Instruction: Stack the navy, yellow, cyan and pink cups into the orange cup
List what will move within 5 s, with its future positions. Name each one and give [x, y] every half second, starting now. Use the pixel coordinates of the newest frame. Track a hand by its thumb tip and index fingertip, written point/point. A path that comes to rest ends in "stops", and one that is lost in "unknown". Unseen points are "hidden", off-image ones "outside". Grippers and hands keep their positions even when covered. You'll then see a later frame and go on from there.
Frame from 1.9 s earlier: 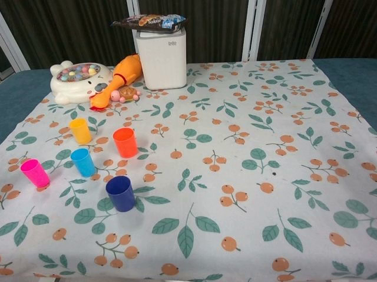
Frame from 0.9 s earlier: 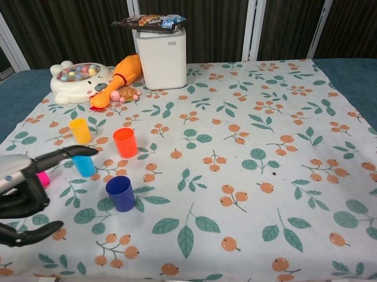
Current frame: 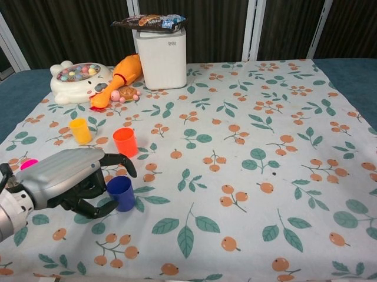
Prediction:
navy cup: [121, 193] [119, 164] [115, 125] [116, 117] [117, 124] [123, 136] [126, 142] stops
yellow cup: [80, 131] hidden [80, 131] [80, 131] [80, 131] [80, 131] [80, 131] [80, 131] [80, 131] [82, 126] [96, 110]
robot hand: [117, 203]/[134, 175] [114, 173]/[130, 149] [111, 132]/[123, 113] [114, 121]/[123, 104] [114, 129]/[124, 112] [109, 130]/[120, 97] [81, 132]/[93, 101] [70, 134]/[80, 113] [76, 135]/[84, 117] [80, 129]/[87, 115] [93, 113]/[101, 98]

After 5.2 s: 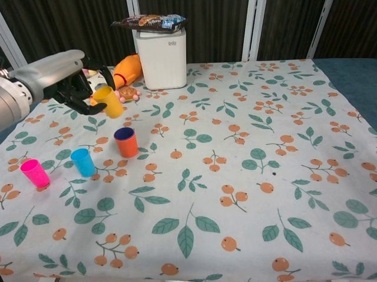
yellow cup: [108, 102] [121, 116] [123, 126] [126, 140] stops
cyan cup: [83, 162] [83, 162] [83, 162] [83, 162] [83, 162] [83, 162] [83, 160] [84, 151] [108, 108] [124, 114] [123, 122]
robot hand: [105, 105]/[114, 89] [119, 120]/[126, 104] [121, 129]/[129, 111] [114, 134]/[129, 87] [80, 165]/[102, 126] [78, 168]/[93, 147] [79, 164]/[91, 148] [80, 154]/[91, 139] [105, 111]/[114, 96] [122, 117]/[130, 102] [121, 125]/[129, 110]

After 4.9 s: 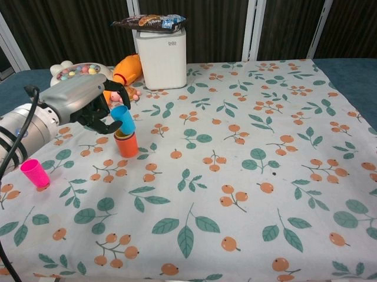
cyan cup: [123, 120] [124, 129] [126, 140] stops
pink cup: [35, 173] [35, 173] [35, 173] [35, 173] [35, 173] [41, 160] [79, 113] [105, 107] [117, 116] [118, 125] [125, 140]
robot hand: [121, 123]/[129, 108] [114, 131]/[124, 109] [75, 141]/[94, 96] [27, 172]/[48, 142] [28, 176]/[42, 158] [33, 164]/[46, 147] [73, 116]/[83, 101] [100, 109]/[109, 95] [113, 119]/[121, 104] [114, 127]/[122, 112] [103, 124]/[116, 75]

